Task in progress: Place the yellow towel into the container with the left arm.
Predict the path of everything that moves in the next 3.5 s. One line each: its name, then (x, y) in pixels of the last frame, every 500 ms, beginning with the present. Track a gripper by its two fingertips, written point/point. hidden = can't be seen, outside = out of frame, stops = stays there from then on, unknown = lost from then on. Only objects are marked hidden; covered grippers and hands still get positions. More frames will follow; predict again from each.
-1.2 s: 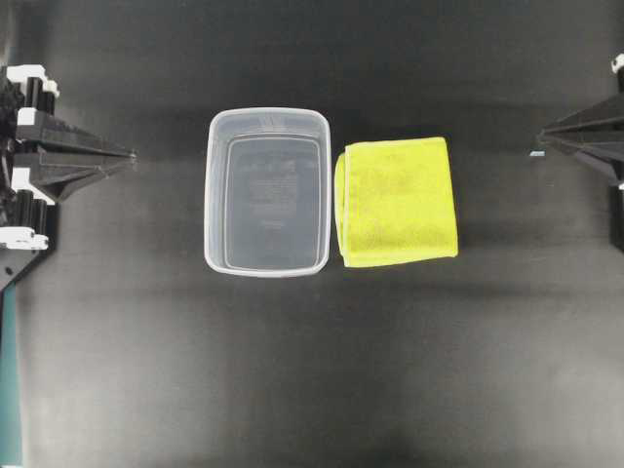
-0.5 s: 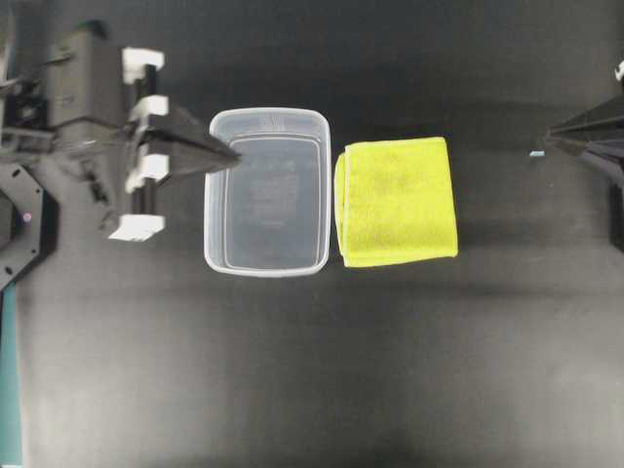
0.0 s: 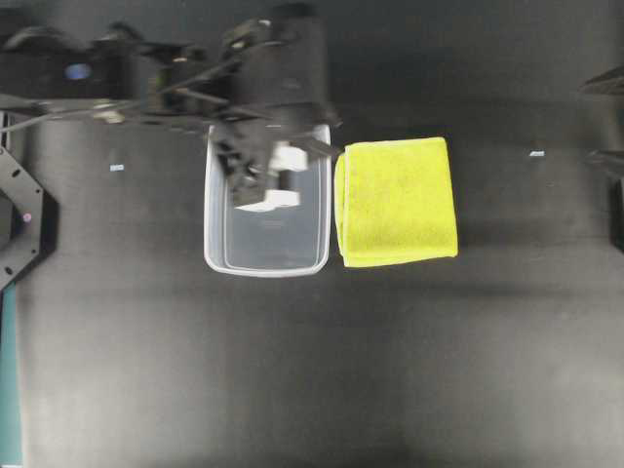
yellow towel: (397, 202) (397, 202) (397, 202) (408, 198) (355, 189) (291, 189) (270, 192) (272, 202)
robot's left gripper: (343, 111)/(345, 153) (410, 127)/(413, 195) (400, 168)/(401, 226) (412, 197)/(412, 207) (376, 167)/(376, 179) (270, 167)/(270, 179) (264, 170)/(264, 182) (266, 139)/(266, 207)
robot's right gripper: (609, 158)/(597, 72) outside/(617, 70) outside/(613, 75) outside/(613, 75) outside/(615, 73) outside/(622, 65) outside outside

